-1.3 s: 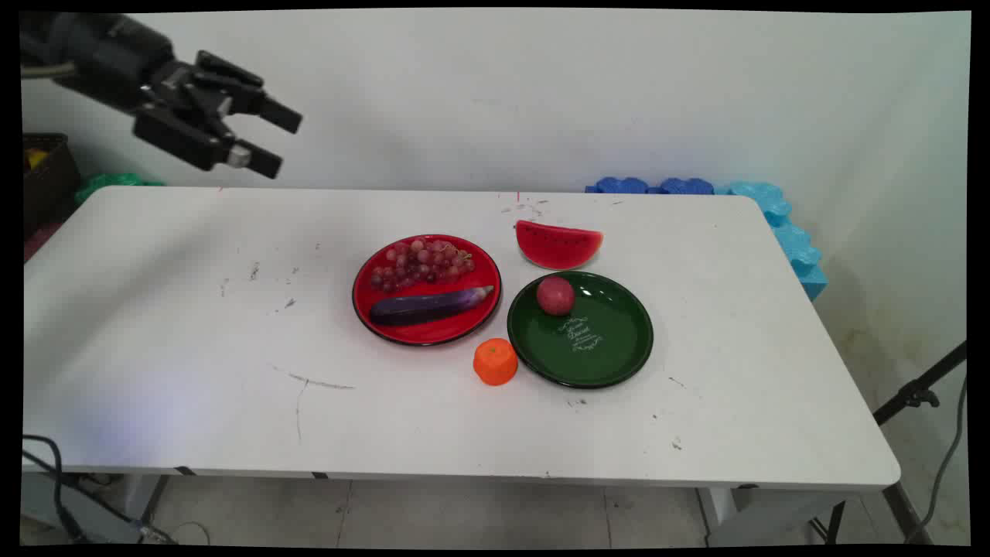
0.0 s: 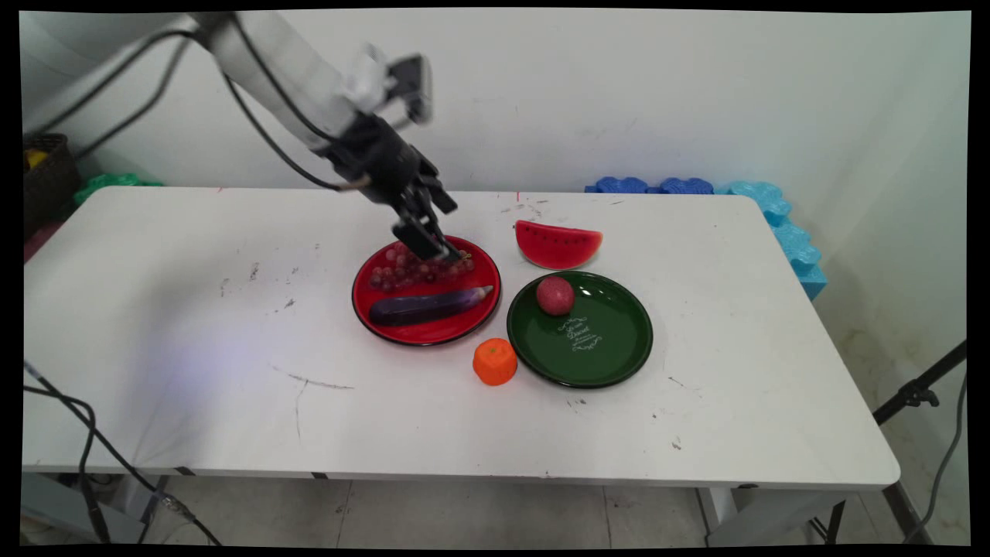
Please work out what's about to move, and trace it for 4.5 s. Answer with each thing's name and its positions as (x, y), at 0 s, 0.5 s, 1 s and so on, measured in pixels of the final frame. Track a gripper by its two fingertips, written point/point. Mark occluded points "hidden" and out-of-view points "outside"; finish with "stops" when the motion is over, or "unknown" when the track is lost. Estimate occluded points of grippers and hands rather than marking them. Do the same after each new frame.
purple eggplant: (428, 308) (428, 308) (428, 308) (428, 308) (423, 309) (422, 297) (439, 301) (463, 319) (470, 393) (476, 418)
black robot gripper: (453, 258)/(453, 209) (454, 285)/(456, 235) (444, 306)/(444, 260) (435, 316)/(434, 278) (426, 315)/(426, 295) (420, 300)/(423, 285) (434, 305)/(440, 288) (459, 325)/(465, 305) (466, 401)/(472, 381) (471, 427)/(478, 407)

